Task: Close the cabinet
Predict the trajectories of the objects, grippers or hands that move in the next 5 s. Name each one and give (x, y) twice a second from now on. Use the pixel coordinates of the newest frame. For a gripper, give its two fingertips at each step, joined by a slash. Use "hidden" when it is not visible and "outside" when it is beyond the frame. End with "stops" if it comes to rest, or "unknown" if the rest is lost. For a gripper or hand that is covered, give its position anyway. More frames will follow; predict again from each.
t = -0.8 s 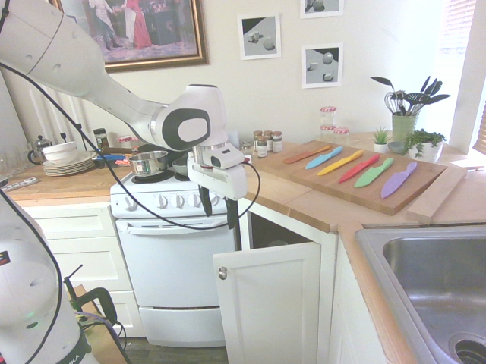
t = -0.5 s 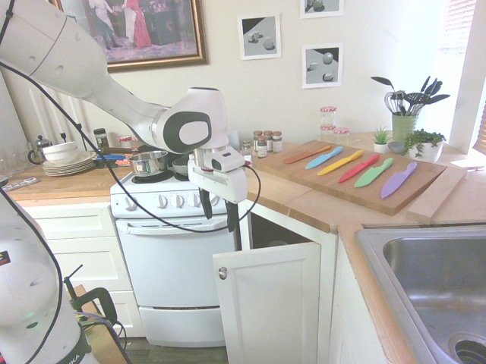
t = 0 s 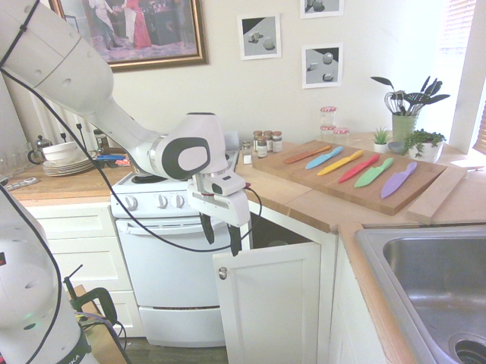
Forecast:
white cabinet door: (270, 311) (270, 311) (270, 311) (270, 311) (270, 311) (270, 311) (270, 311) (270, 310) (276, 303) (282, 295) (286, 293)
robot gripper: (211, 243)/(235, 256) (230, 262)/(257, 273) (241, 270)/(270, 275) (244, 269)/(273, 273) (249, 270)/(269, 273) (255, 271)/(265, 273) (257, 269)/(263, 270) (252, 266)/(256, 266) (255, 248)/(259, 248) (259, 231)/(263, 231) (258, 229)/(262, 230)

